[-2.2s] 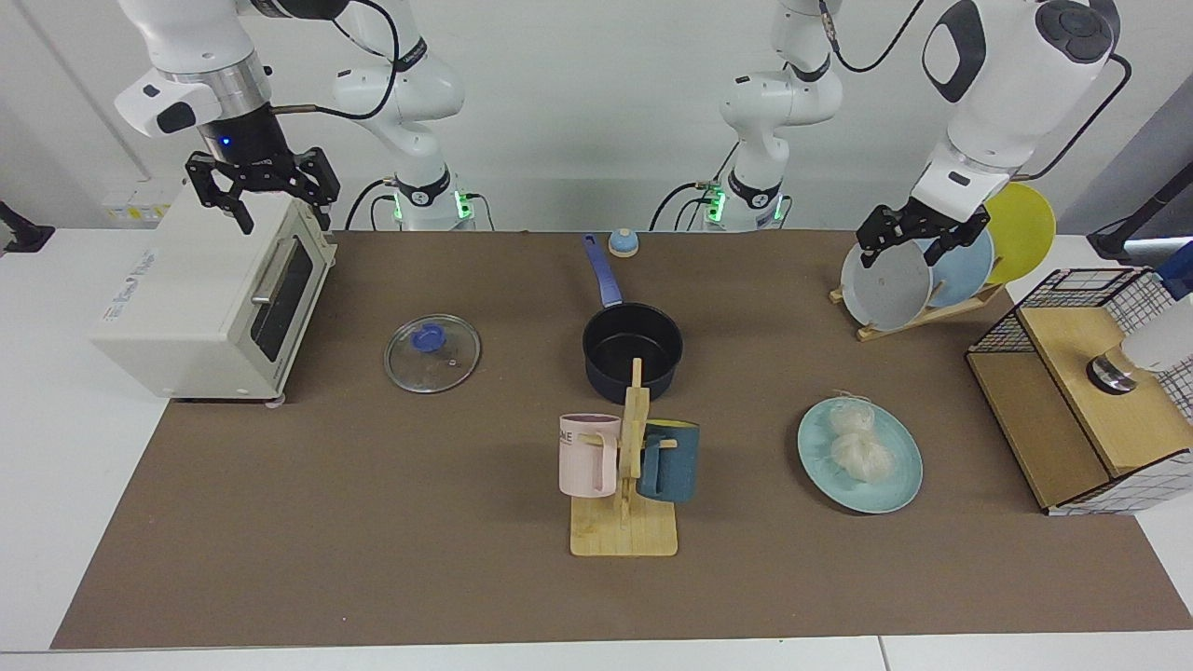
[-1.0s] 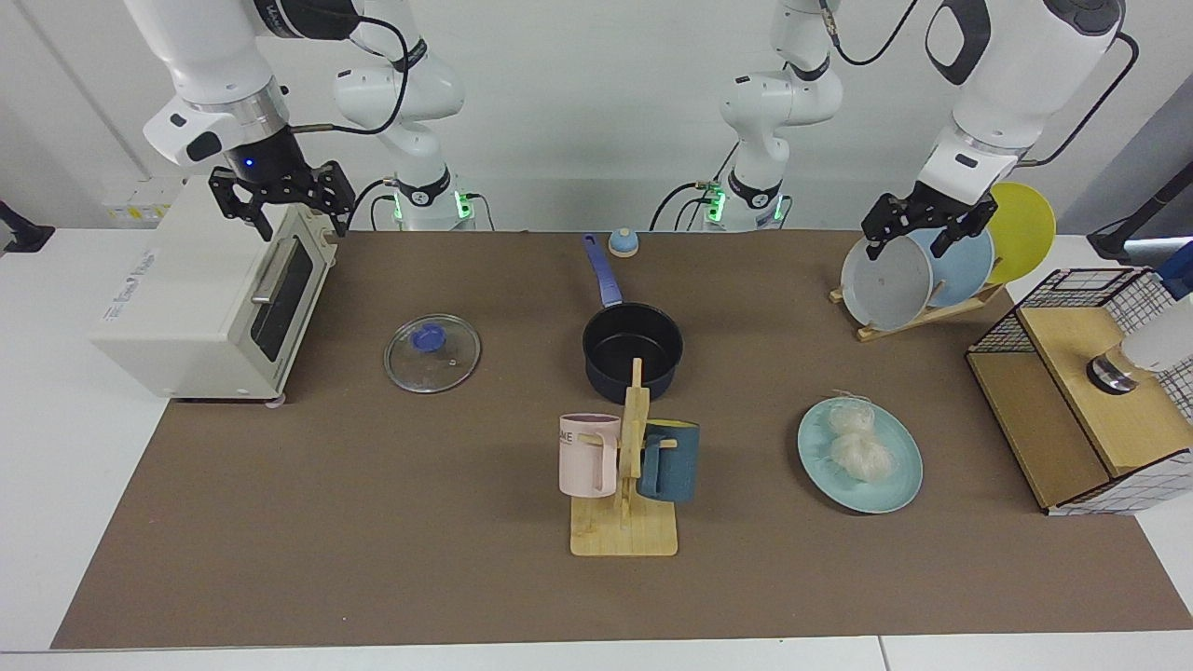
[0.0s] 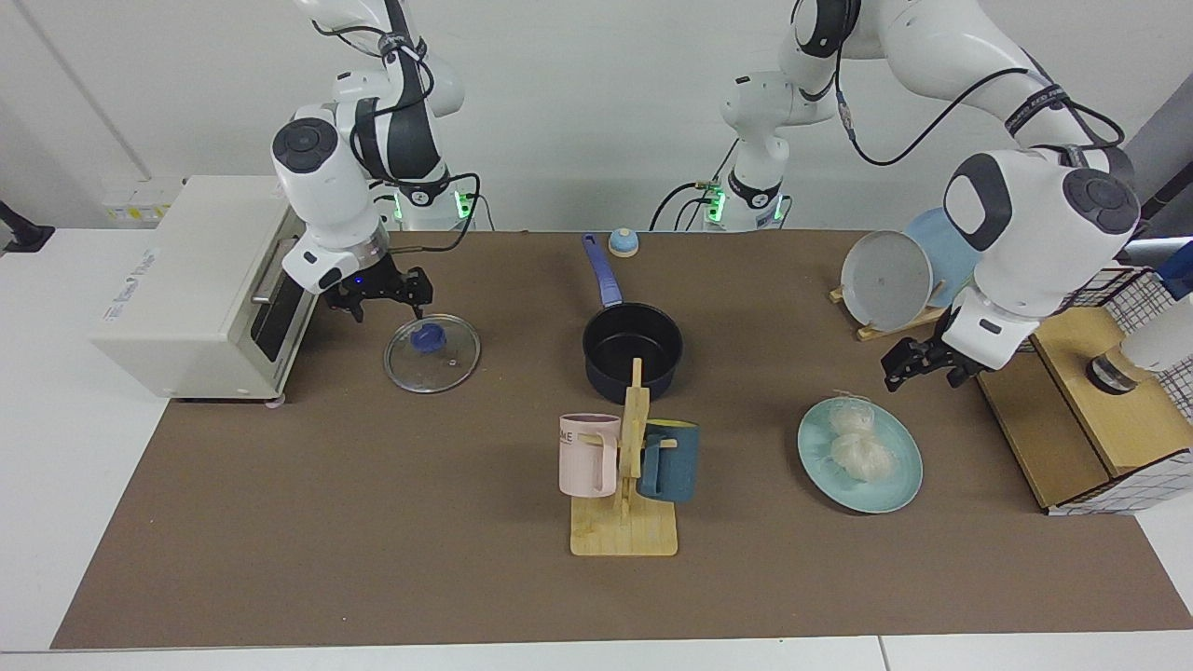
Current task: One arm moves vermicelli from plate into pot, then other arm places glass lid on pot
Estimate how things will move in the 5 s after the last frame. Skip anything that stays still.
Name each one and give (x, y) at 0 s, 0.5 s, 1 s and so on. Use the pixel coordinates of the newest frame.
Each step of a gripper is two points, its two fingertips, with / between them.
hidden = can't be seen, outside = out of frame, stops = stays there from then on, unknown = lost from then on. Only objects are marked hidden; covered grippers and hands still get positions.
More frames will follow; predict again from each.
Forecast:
white vermicelli bundle: (858, 440) (858, 440) (858, 440) (859, 442) (880, 418) (883, 360) (808, 331) (697, 322) (645, 338) (630, 349) (628, 350)
glass lid with blue knob: (431, 352) (431, 352) (431, 352) (431, 352) (431, 352) (431, 352) (431, 352) (432, 351) (428, 346) (412, 327) (423, 317)
robot's left gripper: (893, 384)/(950, 379) (852, 425)/(903, 422) (830, 434)/(878, 433) (840, 438)/(863, 436) (860, 418)/(881, 416) (881, 336)/(905, 334) (786, 321)/(810, 319) (674, 308)/(698, 307) (627, 328)/(648, 327) (614, 342)/(645, 340) (624, 341)/(674, 335)
robot's right gripper: (362, 318)/(417, 315) (386, 346)/(437, 344) (401, 347)/(450, 344) (402, 345)/(451, 342) (403, 344)/(451, 342) (406, 344)/(454, 344) (407, 346)/(455, 346) (421, 349)/(444, 348) (418, 344)/(442, 344) (402, 324)/(428, 321) (398, 316)/(424, 313)

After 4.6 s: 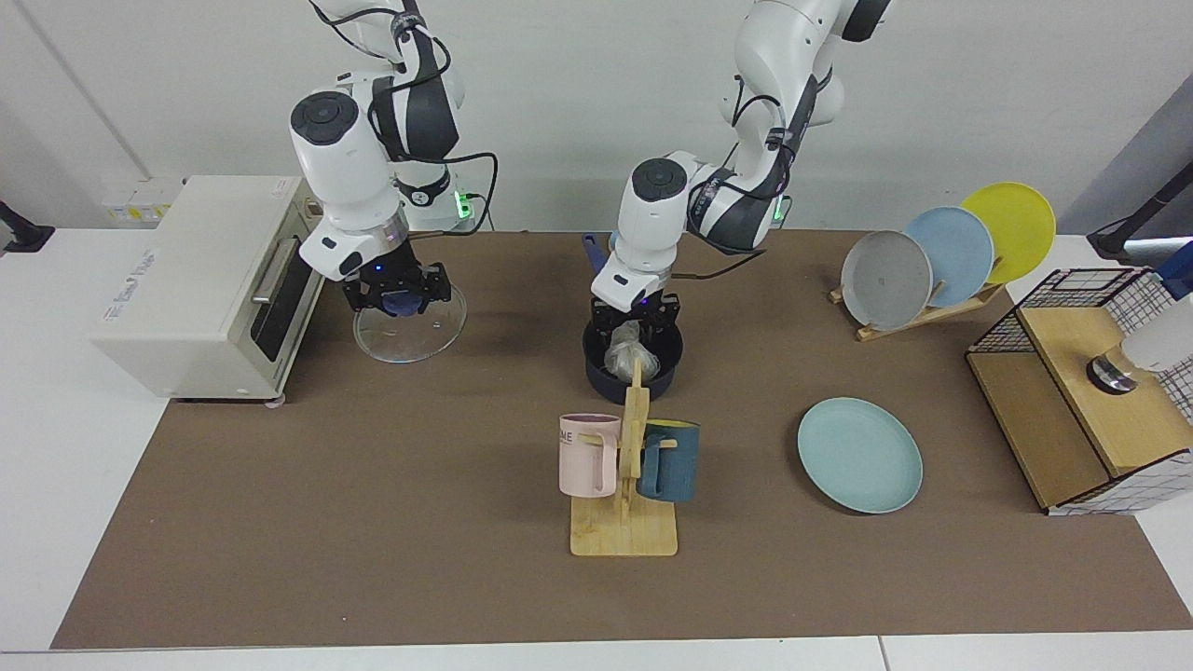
glass lid with blue knob: (408, 322) (427, 316) (490, 303) (580, 300) (623, 318) (628, 336) stops
robot's left gripper: (610, 342)/(648, 339) (645, 337)/(697, 328) (782, 300)/(835, 291) (841, 283)/(898, 284) (853, 292)/(913, 293) (858, 290)/(916, 290) (856, 282)/(913, 282) (859, 277)/(917, 277) stops
robot's right gripper: (397, 319)/(423, 316) (403, 315)/(430, 312) (477, 299)/(503, 297) (571, 292)/(596, 293) (621, 311)/(645, 313) (617, 331)/(641, 334) (624, 334)/(647, 337) stops

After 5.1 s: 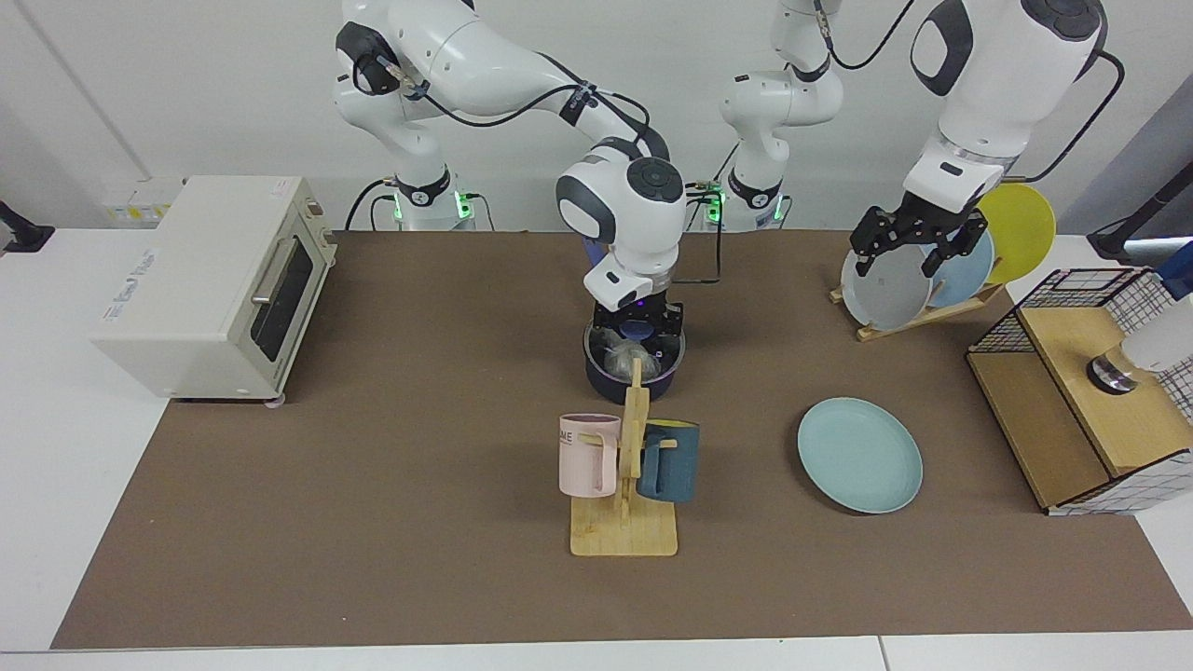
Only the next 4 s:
robot's right gripper: (623, 341)/(647, 343) (623, 341)/(647, 344) (611, 342)/(657, 347) (609, 341)/(660, 346) (607, 330)/(661, 336) (601, 299)/(659, 302) (526, 281)/(589, 283) (381, 267)/(449, 266) (281, 237)/(350, 240)

